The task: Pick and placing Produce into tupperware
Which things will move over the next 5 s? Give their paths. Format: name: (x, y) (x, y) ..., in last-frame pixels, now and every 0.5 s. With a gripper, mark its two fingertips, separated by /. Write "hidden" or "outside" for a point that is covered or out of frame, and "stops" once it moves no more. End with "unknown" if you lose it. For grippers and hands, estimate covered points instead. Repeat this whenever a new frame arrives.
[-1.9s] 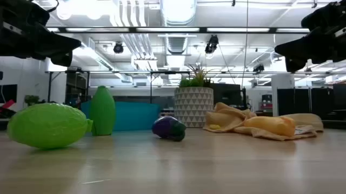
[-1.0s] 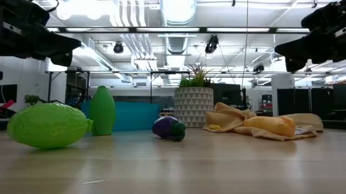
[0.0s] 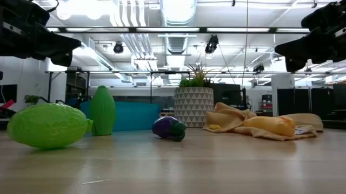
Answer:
robot's left gripper: (78, 48)/(78, 48) (78, 48)/(78, 48) (78, 48)/(78, 48) (78, 48)/(78, 48) (78, 48)/(78, 48) (78, 48)/(78, 48) (78, 48)/(78, 48) (81, 32)/(81, 32) (86, 20)/(81, 14) (82, 4)/outside (83, 5)/outside
robot's right gripper: (275, 50)/(275, 50) (275, 50)/(275, 50) (275, 50)/(275, 50) (275, 50)/(275, 50) (275, 50)/(275, 50) (275, 50)/(275, 50) (275, 49)/(275, 49) (273, 22)/(273, 22) outside/(276, 1) outside outside

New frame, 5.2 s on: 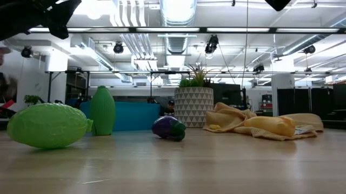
small yellow toy produce: (215, 127) (215, 127) (215, 127) (215, 127) (215, 127) (215, 127) (215, 127) (215, 128) (215, 127) (214, 125) (207, 119)
robot's left gripper: (82, 4)/outside (80, 0)/outside outside outside stops
robot's right gripper: outside (247, 21)/(252, 28) (234, 53)/(241, 55) (211, 83)/(220, 82) (209, 112)/(219, 108) (210, 125)/(219, 122) (211, 127)/(218, 125) (213, 129)/(217, 127) (214, 129)/(216, 128) (212, 127)/(213, 126) (206, 122)/(208, 121)

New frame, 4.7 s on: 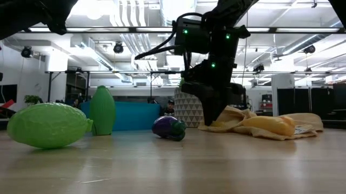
small yellow toy produce: (213, 124) (201, 115) (175, 94) (155, 78) (145, 71) (142, 77) (133, 88) (135, 94) hidden hidden hidden
robot's right gripper: (209, 124)/(210, 123) (200, 116)/(201, 116) (171, 93)/(172, 93) (150, 76)/(152, 76) (142, 69)/(143, 70) (141, 77)/(142, 77) (129, 89)/(130, 89) (132, 90)/(133, 90) (138, 99)/(139, 99) (139, 108)/(140, 108) (138, 107)/(141, 107)

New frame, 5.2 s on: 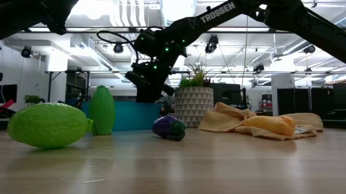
robot's left gripper: (82, 1)/outside (82, 1)/outside (82, 2)/outside (83, 3)/outside (85, 6)/outside (103, 16)/(100, 8) (109, 37)/(104, 30) (76, 56)/(73, 48) (71, 75)/(63, 75) (64, 91)/(48, 99) (67, 97)/(49, 108)
robot's right gripper: (137, 107)/(142, 107) (123, 49)/(127, 52) outside outside outside outside outside outside outside outside outside

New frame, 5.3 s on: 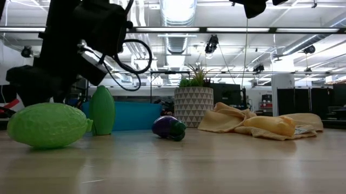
small green toy vegetable: hidden hidden hidden hidden hidden hidden hidden (93, 73) (117, 84) (133, 95) (135, 102)
robot's left gripper: (58, 104)/(38, 117) (65, 110)/(45, 124) (63, 114)/(39, 128) (62, 117)/(41, 129) (58, 119)/(44, 127) (57, 117)/(43, 124) (65, 90)/(56, 93) (101, 68)/(99, 70) (124, 81)/(124, 83) (128, 100)/(129, 101) (130, 105)/(131, 107)

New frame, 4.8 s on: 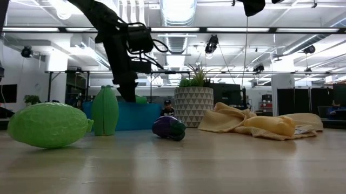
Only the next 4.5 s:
robot's left gripper: (131, 104)/(132, 105) (130, 104)/(131, 107) (129, 104)/(131, 107) (140, 78)/(141, 78) (163, 39)/(158, 36) (177, 20)/(171, 16) (174, 68)/(159, 73) (173, 88)/(153, 93) (172, 107)/(151, 113) (177, 118)/(155, 126)

